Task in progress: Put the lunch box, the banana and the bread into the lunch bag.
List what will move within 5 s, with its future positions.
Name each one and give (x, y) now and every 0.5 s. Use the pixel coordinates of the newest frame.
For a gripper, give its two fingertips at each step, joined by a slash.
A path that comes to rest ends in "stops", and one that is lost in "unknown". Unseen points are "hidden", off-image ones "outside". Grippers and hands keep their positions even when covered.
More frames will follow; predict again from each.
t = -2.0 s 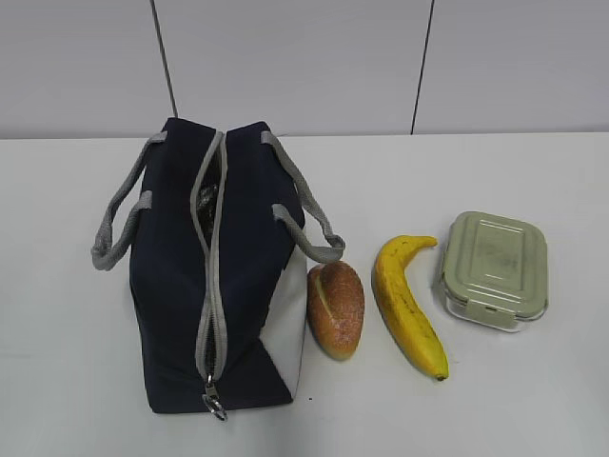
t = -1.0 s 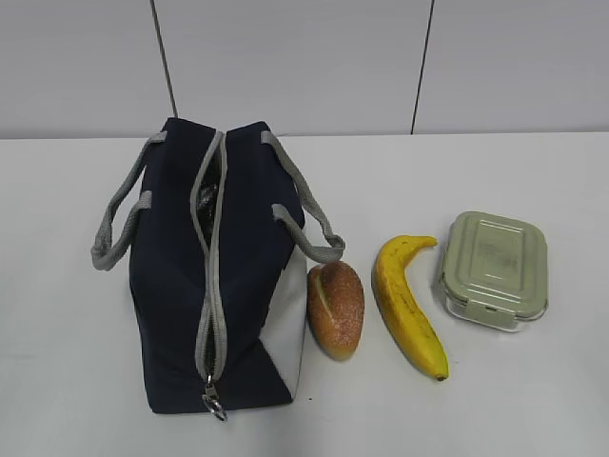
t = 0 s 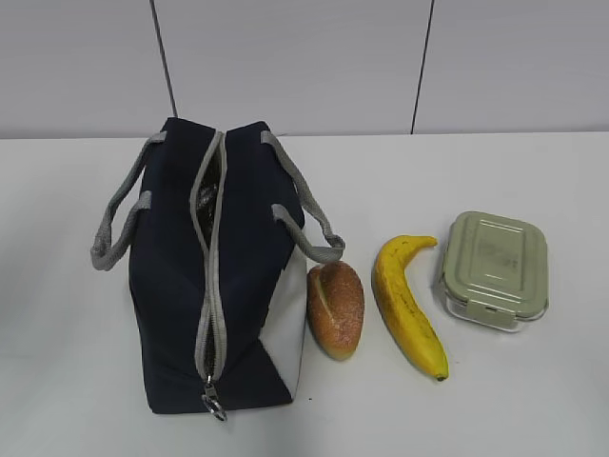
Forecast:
robot's left gripper: outside (47, 157)/(93, 143) (131, 187)/(181, 175) (160, 192)/(171, 189) (165, 191)/(165, 191) (164, 194)/(164, 194) stops
robot's right gripper: outside outside outside outside outside outside outside outside (558, 310)/outside (570, 255)/outside (546, 226)/(580, 255)

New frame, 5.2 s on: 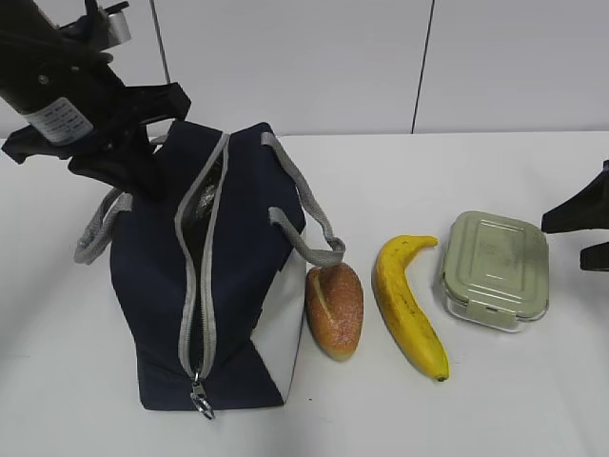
navy lunch bag: (210, 268) (210, 268) (210, 268) (210, 268) (210, 268) (211, 267) (217, 261) (224, 255) (231, 256) stops
green-lidded lunch box: (494, 271) (494, 271) (493, 271) (489, 265) (473, 241) (437, 184) (340, 61) (279, 91) (267, 175) (261, 215) (242, 241)
brown bread roll: (335, 309) (335, 309) (335, 309) (335, 309) (335, 309) (335, 309) (336, 309) (340, 310) (354, 308) stops
robot's left gripper: (161, 195)/(161, 195) (161, 195)/(161, 195) (161, 195)/(161, 195) (162, 193)/(162, 193) (161, 194)/(161, 194) (162, 193)/(162, 193) (172, 185)/(172, 185) (183, 176)/(183, 176) stops
robot's right gripper: (543, 229)/(578, 258) (532, 260)/(571, 291) (511, 267)/(545, 299) (501, 268)/(522, 294) (493, 242)/(506, 267) (454, 188)/(465, 213) (367, 61)/(376, 97) (307, 81)/(326, 117) (291, 166)/(314, 193) (274, 203)/(302, 226) (243, 231)/(271, 251)

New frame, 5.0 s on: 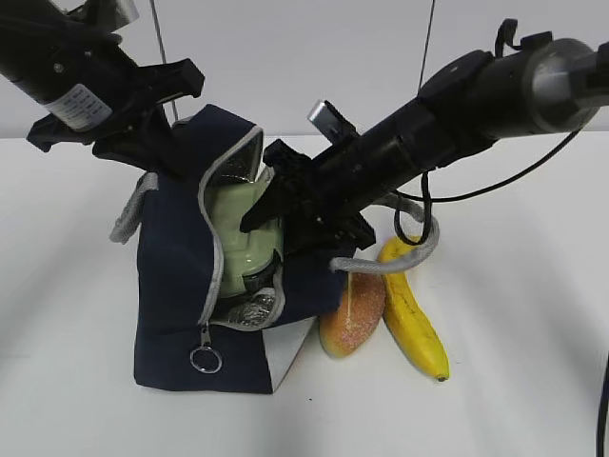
navy lunch bag: (232, 252) (231, 254) (231, 254) (233, 254) (227, 255) (224, 255) stops
green-lidded lunch box: (243, 240) (235, 253) (233, 264) (232, 269) (226, 270) (223, 270) stops
yellow banana: (406, 307) (406, 307) (406, 307) (406, 307) (406, 307) (406, 307) (406, 307) (421, 303) (445, 297) (398, 267) (303, 221)
robot's left gripper: (185, 172)/(185, 172) (185, 172)/(185, 172) (184, 173)/(184, 173) (183, 175)/(183, 175) (168, 185)/(168, 185) (163, 187)/(163, 187) (161, 188)/(161, 188) stops
robot's right gripper: (244, 230)/(271, 249) (244, 248)/(270, 268) (234, 245)/(271, 273) (243, 189)/(286, 214) (359, 215)/(412, 218) (417, 319)/(471, 310) (402, 348)/(450, 335) (386, 329)/(430, 314) (399, 331)/(422, 322) (446, 244)/(473, 235) (274, 166)/(297, 175)

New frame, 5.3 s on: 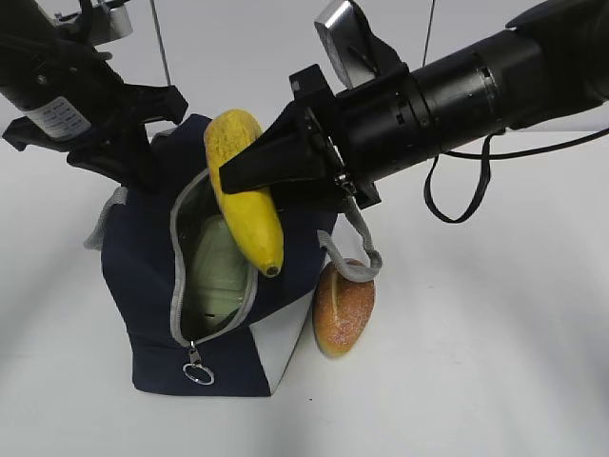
yellow banana: (243, 191) (239, 207) (235, 203) (223, 220) (213, 240) (211, 237) stops
brown bread roll: (344, 308) (344, 308) (344, 308) (344, 308) (343, 308) (343, 308) (343, 308) (342, 308) (341, 307) (341, 301) (381, 303)
robot's right gripper: (226, 184)/(246, 202) (217, 191)/(234, 211) (225, 190)/(243, 212) (208, 168)/(239, 209) (218, 192)/(249, 228) (295, 197)/(336, 209) (359, 277)/(403, 279) (371, 318)/(418, 319) (332, 310)/(383, 324) (320, 300)/(355, 311) (352, 303)/(381, 304)

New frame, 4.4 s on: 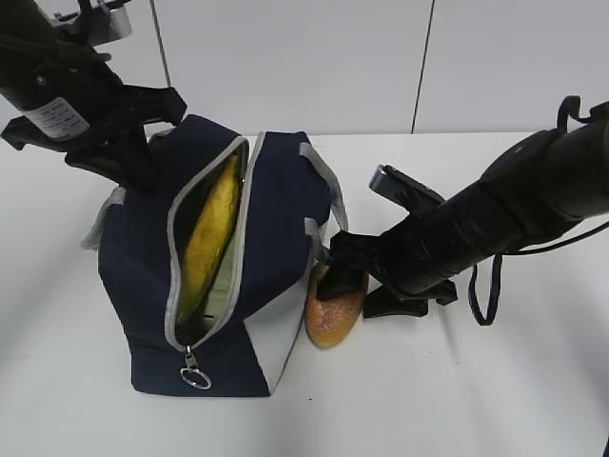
navy lunch bag: (215, 255) (215, 255) (215, 255) (215, 255) (217, 255) (218, 255) (218, 255) (218, 255) (219, 255) (245, 244) (317, 238)
yellow banana: (208, 239) (208, 239) (207, 239) (207, 239) (208, 241) (211, 255) (212, 265) (212, 265) (213, 263) (254, 241) (316, 232)
brown bread roll: (336, 301) (376, 303) (391, 280) (319, 194) (251, 177) (234, 223) (246, 247) (246, 246) (246, 242) (267, 230) (325, 224)
robot's left gripper: (156, 187)/(156, 187) (155, 189)/(155, 189) (155, 190)/(155, 190) (155, 189)/(155, 189) (156, 189)/(156, 189) (156, 189)/(156, 189) (156, 189)/(156, 189) (156, 188)/(156, 188) (157, 187)/(157, 187) (213, 172)/(213, 172) (277, 160)/(277, 160)
robot's right gripper: (318, 299)/(357, 312) (343, 305)/(372, 308) (439, 311)/(470, 301) (324, 152)/(352, 163) (220, 172)/(248, 190) (205, 183)/(251, 211) (260, 164)/(300, 184) (286, 182)/(327, 193) (289, 203)/(309, 210) (313, 174)/(314, 174) (363, 144)/(364, 145)

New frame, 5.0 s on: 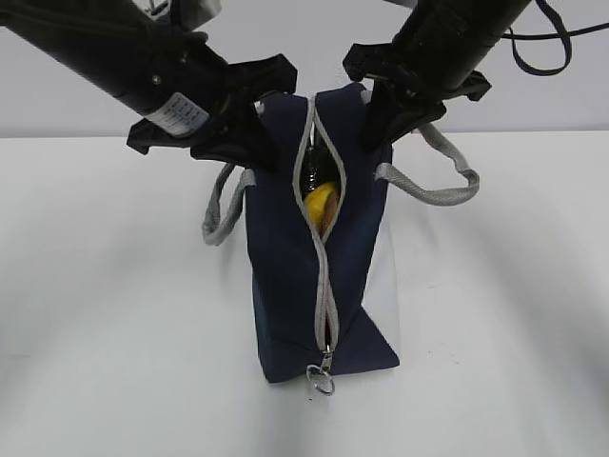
navy lunch bag: (324, 237) (331, 241) (338, 244) (341, 246) stops
yellow banana: (322, 231) (328, 233) (335, 235) stops
robot's left gripper: (278, 162)/(278, 162) (239, 165)/(284, 153) (180, 131)/(225, 126) (65, 174)/(109, 176) (38, 179)/(80, 184) (81, 191)/(125, 197) (92, 176)/(136, 181) (89, 175)/(133, 181) (84, 180)/(127, 188) stops
robot's right gripper: (364, 146)/(365, 146) (345, 144)/(381, 145) (359, 104)/(402, 111) (374, 179)/(406, 183) (401, 311)/(427, 295) (418, 427)/(428, 370) (371, 428)/(378, 382) (361, 433)/(367, 389) (345, 427)/(353, 392) (342, 403)/(348, 384) (345, 395)/(345, 395)

